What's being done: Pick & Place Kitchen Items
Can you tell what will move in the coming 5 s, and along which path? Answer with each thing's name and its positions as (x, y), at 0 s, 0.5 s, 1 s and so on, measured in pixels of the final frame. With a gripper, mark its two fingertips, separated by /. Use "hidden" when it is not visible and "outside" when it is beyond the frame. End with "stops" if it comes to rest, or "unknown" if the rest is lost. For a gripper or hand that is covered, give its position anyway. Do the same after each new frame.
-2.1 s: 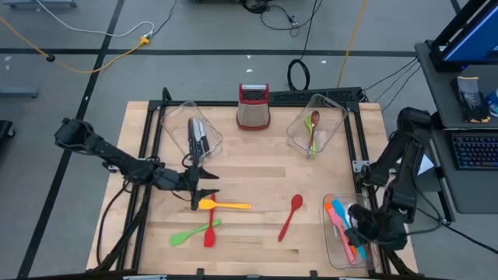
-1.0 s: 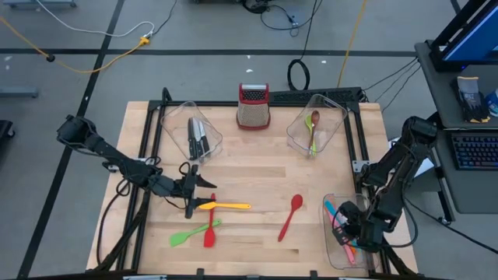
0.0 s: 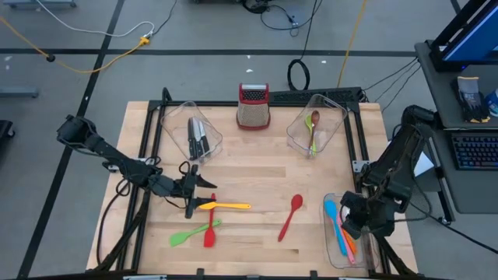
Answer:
yellow spatula: (223, 205) (223, 205) (223, 205) (223, 205) (223, 205) (223, 205) (224, 205) (227, 199) (230, 190) (242, 187) (244, 185)
robot's left gripper: (217, 189)/(216, 201) (218, 188)/(217, 200) (224, 184)/(225, 196) (230, 195)/(232, 207) (229, 204)/(228, 216) (225, 198)/(225, 210) (223, 200)/(223, 211) (224, 202)/(224, 203) (223, 190)/(223, 190) (244, 188)/(244, 189) (247, 186)/(247, 186)
robot's right gripper: (343, 228)/(343, 228) (333, 224)/(333, 224) (323, 200)/(323, 200) (322, 198)/(322, 198) (322, 198)/(322, 198) (322, 198)/(322, 198) (320, 200)/(320, 200) (319, 201)/(319, 201) (319, 202)/(319, 201) (312, 202)/(312, 201) (288, 196)/(289, 191)

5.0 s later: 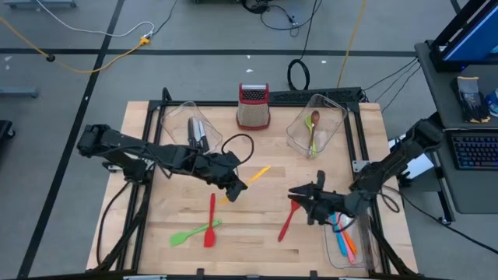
yellow spatula: (244, 185) (251, 194) (252, 194) (254, 194) (257, 195) (257, 194) (260, 192) (264, 190) (272, 188) (291, 177) (310, 193)
robot's left gripper: (247, 186)/(247, 186) (255, 194)/(255, 194) (256, 195)/(256, 195) (257, 194)/(257, 194) (261, 194)/(261, 194) (259, 193)/(259, 194) (259, 192)/(259, 192) (263, 186)/(266, 190) (266, 157)/(268, 165) (249, 151)/(250, 162) (227, 159)/(228, 170)
robot's right gripper: (288, 196)/(289, 191) (273, 193)/(275, 184) (265, 194)/(265, 184) (264, 192)/(264, 181) (265, 191)/(264, 183) (263, 190)/(263, 184) (263, 190)/(263, 189) (267, 191)/(267, 190) (278, 191)/(278, 190) (299, 188)/(300, 187) (317, 199)/(318, 198)

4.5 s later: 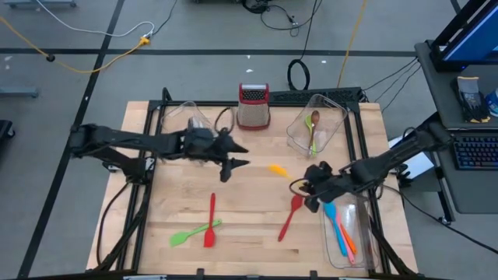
yellow spatula: (291, 177) (310, 193) (329, 208) (344, 224) (352, 234) (353, 231) (354, 226) (348, 226) (345, 228) (343, 230) (342, 230)
robot's left gripper: (249, 151)/(250, 162) (227, 159)/(228, 170) (224, 166)/(224, 177) (223, 167)/(224, 178) (223, 167)/(224, 178) (223, 171)/(223, 181) (223, 171)/(223, 181) (223, 171)/(223, 181) (223, 171)/(223, 181) (223, 171)/(223, 181) (223, 175)/(222, 185)
robot's right gripper: (299, 188)/(300, 187) (317, 199)/(318, 198) (338, 221)/(338, 221) (353, 240)/(354, 239) (363, 245)/(363, 245) (362, 242)/(362, 241) (361, 234)/(362, 233) (354, 232)/(354, 231) stops

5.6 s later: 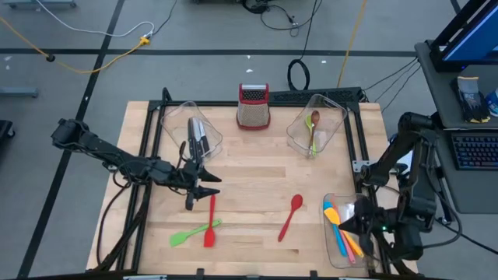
red spatula: (211, 222) (211, 222) (211, 222) (211, 222) (211, 222) (211, 222) (211, 222) (211, 222) (212, 223) (214, 221) (231, 213)
robot's left gripper: (222, 181)/(220, 192) (217, 188)/(215, 200) (217, 195)/(215, 205) (220, 197)/(217, 208) (221, 197)/(217, 208) (217, 201)/(211, 210) (215, 207)/(208, 214) (217, 211)/(209, 216) (213, 213)/(209, 215) (208, 213)/(207, 213) (228, 208)/(228, 209)
robot's right gripper: (339, 226)/(339, 226) (332, 206)/(332, 206) (336, 182)/(336, 181) (314, 202)/(314, 202) (309, 180)/(309, 180) (314, 179)/(314, 179) (314, 179)/(314, 179) (314, 179)/(314, 179) (314, 179)/(314, 179) (313, 179)/(313, 179) (310, 181)/(310, 181)

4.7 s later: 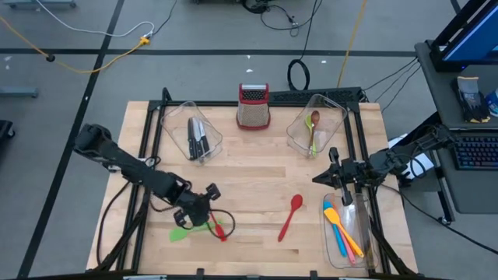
red spatula: (215, 220) (240, 204) (259, 179) (269, 184) (271, 184) (272, 184) (274, 182) (276, 180) (300, 174) (319, 190) (336, 211)
robot's left gripper: (210, 212)/(210, 212) (239, 200)/(239, 200) (257, 186)/(257, 186) (268, 191)/(268, 192) (270, 192)/(270, 192) (270, 191)/(270, 191) (270, 191)/(270, 191) (269, 191)/(269, 194) (267, 177)/(269, 186) (261, 167)/(264, 176) (258, 168)/(260, 178)
robot's right gripper: (312, 180)/(312, 180) (306, 184)/(306, 184) (291, 190)/(291, 189) (284, 197)/(282, 185) (277, 193)/(274, 176) (266, 194)/(263, 177) (263, 181)/(263, 178) (267, 181)/(267, 180) (292, 174)/(292, 174) (313, 190)/(313, 190) (329, 215)/(329, 215)

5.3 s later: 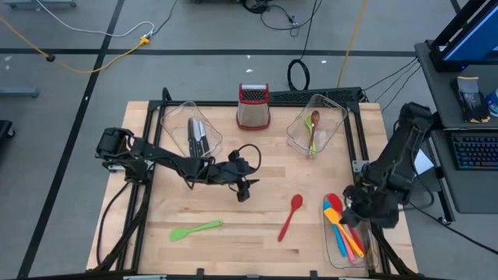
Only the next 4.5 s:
red spatula: (346, 221) (349, 229) (349, 231) (342, 233) stops
robot's left gripper: (257, 170)/(259, 180) (258, 171)/(260, 181) (262, 176)/(263, 186) (262, 180)/(263, 191) (253, 190)/(251, 202) (231, 219)/(227, 230) (220, 216)/(220, 227) (197, 214)/(200, 224) (187, 223)/(189, 233) (183, 224)/(186, 234)
robot's right gripper: (340, 223)/(340, 222) (345, 230)/(345, 230) (344, 232)/(344, 232) (342, 233)/(345, 231) (344, 238)/(345, 237) (332, 230)/(332, 230) (326, 223)/(326, 223) (323, 221)/(323, 221) stops

